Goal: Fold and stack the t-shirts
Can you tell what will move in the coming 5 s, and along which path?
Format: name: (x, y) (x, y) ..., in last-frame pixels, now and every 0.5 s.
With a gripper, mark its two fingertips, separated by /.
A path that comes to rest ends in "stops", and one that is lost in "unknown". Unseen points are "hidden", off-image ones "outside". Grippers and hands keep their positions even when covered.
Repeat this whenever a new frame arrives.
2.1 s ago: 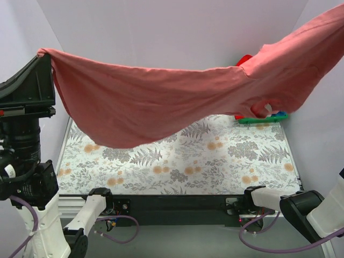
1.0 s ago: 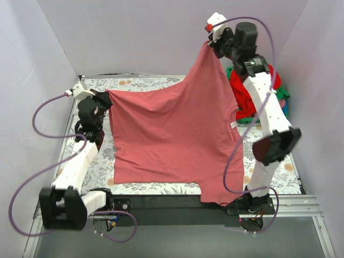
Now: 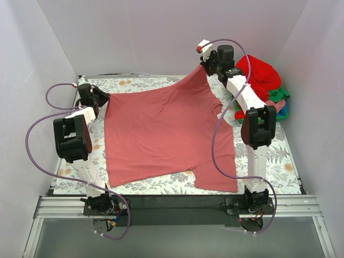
salmon-pink t-shirt: (169, 133) (170, 135) (171, 138) (171, 140) stops
robot's left gripper: (108, 95)/(109, 95) (107, 104)/(107, 104) (107, 106)/(108, 105) (107, 109)/(108, 109) (107, 114)/(108, 114) (107, 115)/(108, 115) (106, 117)/(107, 116) (93, 115)/(100, 108) (100, 122)/(106, 116) (106, 124)/(113, 119) (111, 123)/(120, 118)
robot's right gripper: (204, 65)/(204, 65) (203, 74)/(203, 74) (211, 83)/(211, 83) (214, 86)/(214, 86) (215, 91)/(215, 91) (214, 95)/(214, 95) (214, 99)/(214, 99) (215, 104)/(215, 104) (216, 105)/(216, 105) (215, 117)/(220, 112) (205, 105)/(210, 99)

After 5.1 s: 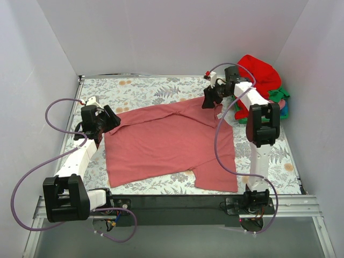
robot's left gripper: (111, 123)/(120, 119) (112, 123)/(120, 119) (112, 123)/(121, 119) (113, 124)/(121, 120) (113, 124)/(121, 120) (113, 124)/(122, 120) (113, 124)/(122, 120) (113, 125)/(121, 120) (107, 127)/(112, 121) (106, 125)/(110, 120) (107, 132)/(111, 127)
robot's right gripper: (202, 108)/(207, 102) (191, 115)/(196, 111) (193, 114)/(196, 111) (193, 114)/(196, 111) (193, 113)/(194, 113) (194, 111)/(194, 111) (186, 129)/(186, 127) (194, 113)/(197, 108) (205, 101)/(210, 99) stops

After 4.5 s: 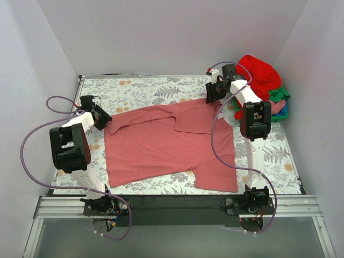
robot's left gripper: (106, 125)/(110, 120) (107, 132)/(111, 127) (109, 133)/(112, 129) (110, 135)/(113, 132) (110, 134)/(111, 133) (110, 134)/(111, 132) (110, 132)/(111, 131) (110, 131)/(111, 130) (110, 130)/(110, 129) (108, 131)/(109, 130) (104, 130)/(105, 129)
robot's right gripper: (207, 102)/(212, 100) (207, 102)/(212, 100) (207, 102)/(212, 100) (207, 102)/(213, 100) (208, 102)/(213, 100) (211, 98)/(216, 96) (211, 97)/(216, 96) (212, 96)/(217, 95) (213, 100)/(217, 99) (214, 96)/(214, 96) (215, 90)/(215, 90)

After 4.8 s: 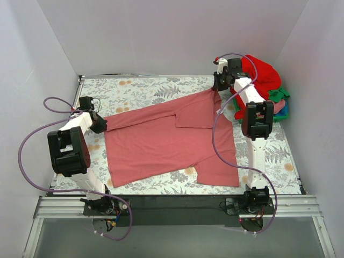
robot's left gripper: (104, 130)/(105, 129) (105, 131)/(108, 128) (96, 122)/(104, 114) (102, 120)/(107, 115) (103, 117)/(107, 112) (103, 118)/(107, 114) (105, 119)/(107, 117) (103, 116)/(104, 115) (99, 116)/(105, 111) (97, 114)/(106, 104) (123, 125)/(134, 117)
robot's right gripper: (214, 89)/(214, 89) (214, 90)/(215, 89) (207, 91)/(214, 87) (204, 105)/(209, 100) (206, 110)/(212, 106) (206, 113)/(211, 109) (207, 115)/(212, 111) (208, 117)/(213, 113) (210, 117)/(215, 113) (211, 127)/(215, 121) (210, 136)/(213, 129)

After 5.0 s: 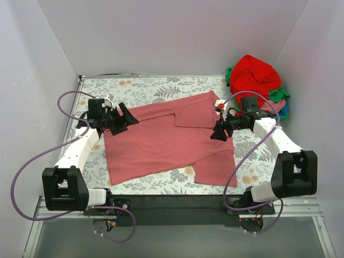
salmon-pink t-shirt: (170, 138) (170, 138) (170, 138) (170, 138) (170, 138) (170, 138) (170, 138) (170, 138) (170, 138) (173, 134) (175, 132)
robot's left gripper: (127, 129)/(138, 121) (140, 158)/(152, 151) (134, 169)/(147, 160) (125, 174)/(135, 163) (120, 176)/(128, 168) (114, 139)/(123, 130) (115, 133)/(127, 125) (113, 135)/(121, 128) (115, 131)/(122, 124) (114, 122)/(122, 115) (123, 130)/(132, 121)
robot's right gripper: (210, 137)/(213, 129) (210, 138)/(213, 130) (210, 138)/(213, 130) (210, 138)/(213, 131) (211, 139)/(214, 131) (212, 139)/(216, 133) (212, 112)/(215, 109) (211, 100)/(212, 100) (211, 102)/(211, 102) (213, 96)/(214, 95) (211, 95)/(215, 92)

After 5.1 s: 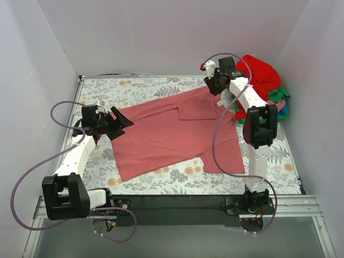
robot's left gripper: (125, 132)/(133, 123) (141, 160)/(151, 151) (139, 170)/(149, 160) (137, 175)/(147, 164) (135, 176)/(145, 165) (132, 177)/(142, 167) (127, 174)/(136, 164) (125, 180)/(131, 172) (124, 181)/(128, 175) (124, 182)/(128, 177) (126, 179)/(127, 178)
robot's right gripper: (211, 93)/(214, 90) (208, 122)/(211, 117) (209, 139)/(212, 133) stops

